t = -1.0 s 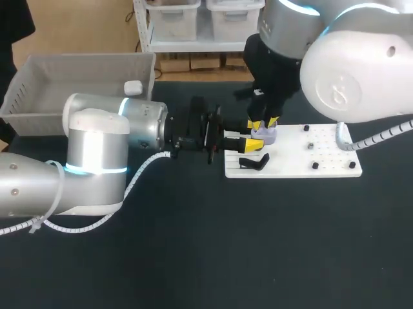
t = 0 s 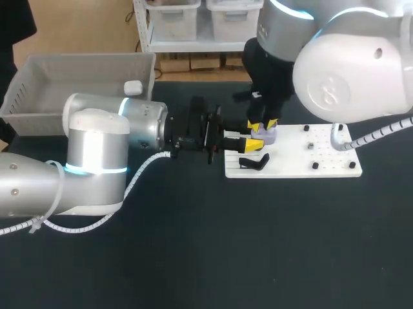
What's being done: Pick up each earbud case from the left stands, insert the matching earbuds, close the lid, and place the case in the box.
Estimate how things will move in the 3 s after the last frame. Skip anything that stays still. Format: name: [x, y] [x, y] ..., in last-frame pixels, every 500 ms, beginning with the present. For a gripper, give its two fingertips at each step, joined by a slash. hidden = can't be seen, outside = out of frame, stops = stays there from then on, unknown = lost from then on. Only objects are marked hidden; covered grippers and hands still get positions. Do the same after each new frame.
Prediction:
purple earbud case: [264, 131] [264, 131] [264, 131] [264, 131] [253, 126] [236, 116] [218, 107]
robot's left gripper: [263, 132]/[263, 142] [263, 132]/[263, 142] [263, 132]/[263, 142] [263, 132]/[263, 142] [263, 132]/[263, 142] [263, 132]/[263, 142] [232, 112]/[232, 121]
robot's right gripper: [257, 129]/[264, 127] [248, 125]/[268, 120] [265, 94]/[307, 98] [271, 107]/[311, 113] [267, 122]/[308, 126] [271, 110]/[315, 114] [292, 107]/[340, 110]

